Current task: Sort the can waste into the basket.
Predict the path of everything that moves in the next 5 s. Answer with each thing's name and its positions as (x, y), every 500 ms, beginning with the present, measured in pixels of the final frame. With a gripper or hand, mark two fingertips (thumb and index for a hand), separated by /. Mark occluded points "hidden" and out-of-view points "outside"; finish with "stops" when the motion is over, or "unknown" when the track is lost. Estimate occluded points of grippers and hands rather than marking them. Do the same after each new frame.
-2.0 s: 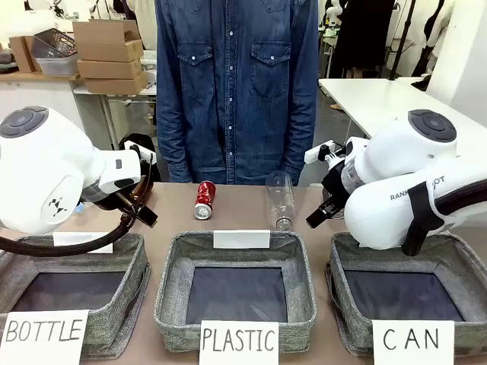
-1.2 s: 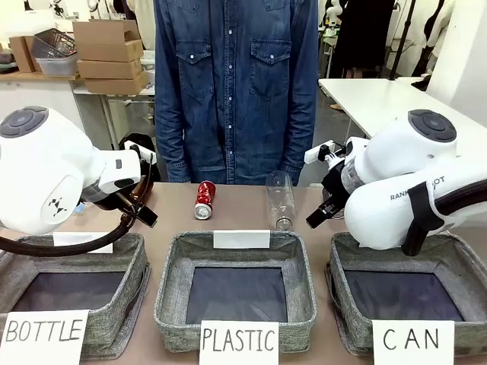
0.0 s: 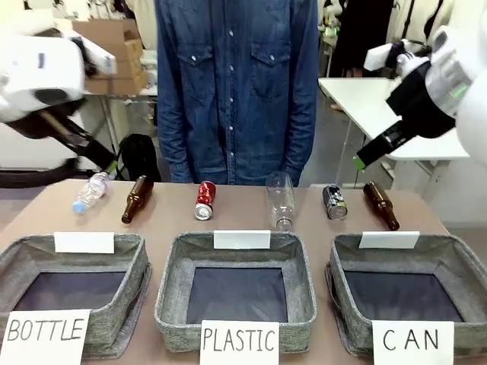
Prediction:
small plastic bottle with blue cap: (91, 192) (91, 192) (91, 192) (91, 192) (90, 192) (96, 177) (211, 81) (218, 80) (223, 220) (223, 290) (222, 290)
hand on the left: outside outside outside (201, 167)/(199, 179) (107, 186)/(79, 187) (110, 178)/(79, 176) (206, 71)/(231, 92) (210, 72)/(236, 96) (224, 209)/(240, 231) (222, 229)/(224, 247) (199, 170)/(192, 177)
robot's left gripper: (110, 166)/(75, 139) (122, 165)/(93, 150) (36, 134)/(45, 157) outside/(22, 125) (24, 101)/(36, 140) (10, 95)/(28, 137) (55, 110)/(61, 147) outside/(1, 134) (27, 108)/(33, 147) outside/(0, 131) (69, 115)/(67, 147)
robot's right gripper: (389, 145)/(357, 163) (393, 157)/(360, 168) (447, 179)/(428, 148) (462, 150)/(462, 104) stops

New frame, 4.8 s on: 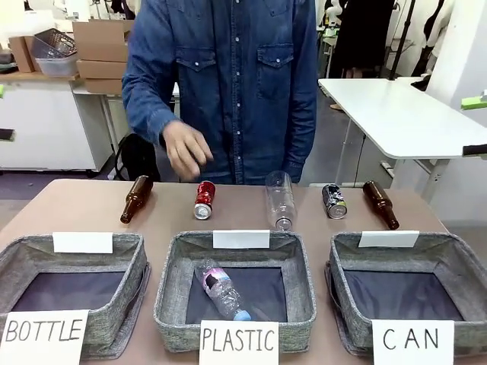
red can: (205, 200) (205, 200) (205, 200) (205, 200) (205, 200) (200, 200) (198, 200) (184, 197) (139, 184) (63, 161) (2, 143)
large clear plastic bottle: (281, 201) (281, 201) (281, 201) (281, 201) (281, 201) (282, 201) (278, 167) (261, 84) (249, 81) (248, 195) (247, 287)
hand on the left: (212, 159)/(204, 163) (181, 186)/(175, 196) outside outside outside outside outside outside outside outside (188, 186)/(184, 196)
hand on the right: outside outside outside (267, 186)/(272, 193) (273, 175)/(277, 186) (268, 187)/(280, 194) (266, 154)/(275, 174) (269, 76)/(249, 99) (264, 80)/(233, 92) (243, 184)/(240, 198) (228, 259)/(246, 275)
robot's left gripper: (9, 95)/(19, 134) (151, 146)/(133, 169) (173, 152)/(151, 174) (200, 183)/(171, 192) (218, 203)/(190, 209) (208, 211)/(202, 212) (207, 210)/(196, 211) (205, 210)/(194, 212) (158, 194)/(147, 197) (35, 164)/(34, 174) (5, 163)/(7, 175)

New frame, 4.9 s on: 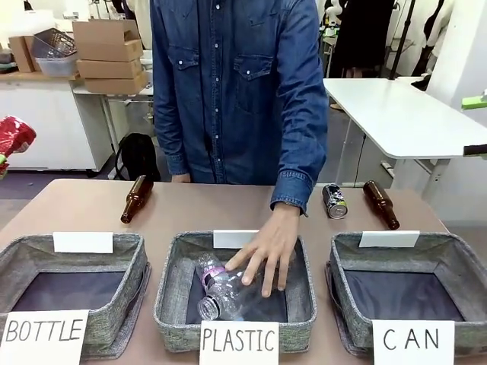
small plastic bottle with blue cap: (217, 287) (206, 286) (200, 285) stops
red can: (2, 143) (4, 142) (40, 156) (173, 179) (227, 177) (253, 171) (271, 170) (314, 187) (389, 223) (419, 241) (418, 263)
brown glass bottle: (380, 205) (380, 205) (380, 205) (380, 205) (380, 205) (380, 205) (381, 205) (382, 205) hidden (236, 35) (230, 30)
hand on the right: (227, 268)/(246, 283) (231, 227)/(248, 243) (243, 190)/(254, 202) (264, 184)/(269, 190) outside outside outside (368, 203)/(391, 204) outside (251, 43)/(219, 43) (255, 84)/(235, 86)
robot's left gripper: (4, 164)/(6, 176) (5, 160)/(7, 172) (39, 170)/(42, 181) (158, 209)/(156, 210) (241, 210)/(235, 205) (241, 210)/(235, 205) (269, 199)/(261, 193) (307, 205)/(298, 197) (384, 248)/(373, 238) (419, 259)/(406, 247) (431, 267)/(404, 243)
robot's right gripper: (462, 151)/(461, 106) (462, 151)/(461, 106) (479, 145)/(479, 99) outside outside outside stops

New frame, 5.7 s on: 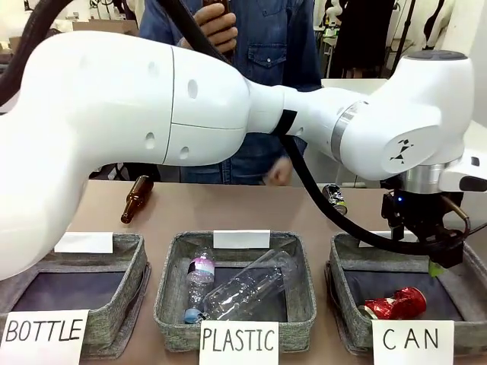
brown glass bottle: (138, 198) (138, 198) (138, 198) (138, 198) (138, 198) (138, 198) (138, 198) (138, 198) (146, 193) (186, 139) (218, 6)
brown glass bottle: (217, 19) (117, 152) (68, 271) (60, 291) stops
hand on the left: (223, 8)/(235, 17) outside (83, 287)/(40, 306) (123, 247)/(95, 262) (173, 196)/(164, 207) (182, 185)/(176, 195) (182, 183)/(177, 194) (181, 183)/(172, 193) (161, 187)/(137, 194) (200, 133)/(179, 144) (239, 4)/(231, 0)
hand on the right: (267, 181)/(272, 186) (278, 185)/(283, 192) (277, 184)/(281, 188) outside outside outside (267, 183)/(273, 191) (272, 185)/(277, 195) (277, 188)/(282, 197) stops
robot's left gripper: (437, 273)/(403, 241) (437, 280)/(402, 249) (438, 278)/(402, 247) (418, 258)/(385, 229) (342, 216)/(311, 194) (214, 185)/(187, 193) (71, 125)/(82, 173) (35, 113)/(49, 165) (43, 119)/(57, 171) stops
robot's right gripper: outside outside outside outside outside outside (373, 156)/(380, 99) (341, 155)/(337, 105) (343, 159)/(342, 106) (344, 160)/(342, 107) (370, 179)/(340, 150)

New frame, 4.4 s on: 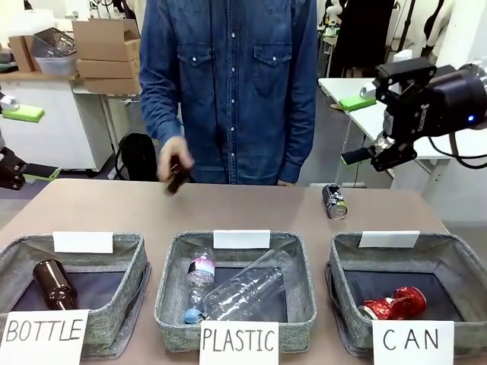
brown glass bottle: (178, 173) (218, 6) (215, 8) (169, 108) (124, 209) (88, 289) stops
black and silver can: (335, 202) (335, 202) (335, 202) (335, 202) (335, 202) (335, 202) (335, 202) (335, 202) (337, 202) (344, 193) (359, 180)
hand on the left: (189, 166)/(166, 180) (240, 4)/(232, 0) (235, 5)/(228, 0) (191, 98)/(182, 103) (146, 191)/(135, 206) (112, 249)/(97, 265) (175, 175)/(172, 182) (181, 180)/(177, 189) (182, 185)/(177, 196) (192, 186)/(186, 197) (196, 187)/(191, 198)
hand on the right: (278, 188)/(283, 197) (276, 188)/(282, 197) (275, 189)/(280, 198) (275, 187)/(280, 194) (275, 185)/(281, 190) (275, 184)/(280, 188) (270, 187)/(275, 194) (266, 184)/(272, 192) (269, 184)/(274, 191) (280, 187)/(285, 195) (282, 188)/(288, 197)
robot's left gripper: (42, 119)/(57, 171) (42, 119)/(57, 171) (41, 119)/(56, 171) (39, 120)/(54, 171) outside outside outside outside outside outside (50, 141)/(61, 188)
robot's right gripper: (344, 160)/(342, 107) (358, 180)/(333, 145) (426, 180)/(380, 165) (418, 183)/(374, 168) (383, 186)/(348, 177) (361, 190)/(332, 186) (353, 202)/(324, 199) (339, 205)/(333, 204) (339, 205)/(334, 205) (347, 198)/(334, 197) (360, 184)/(346, 182)

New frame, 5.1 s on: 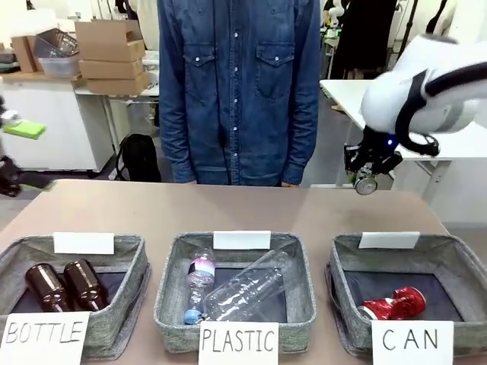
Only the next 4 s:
red can: (393, 306) (393, 306) (393, 306) (392, 304) (382, 297) (373, 290) stops
black and silver can: (363, 177) (425, 196) (442, 221) (446, 249) (441, 278) (436, 308) stops
robot's right gripper: (364, 180)/(350, 178) (432, 189)/(413, 188) (440, 247)/(436, 254) (443, 244)/(455, 255) (442, 241)/(461, 259) (435, 231)/(461, 255) (410, 190)/(413, 177) (363, 162)/(350, 117) (373, 167)/(359, 125)

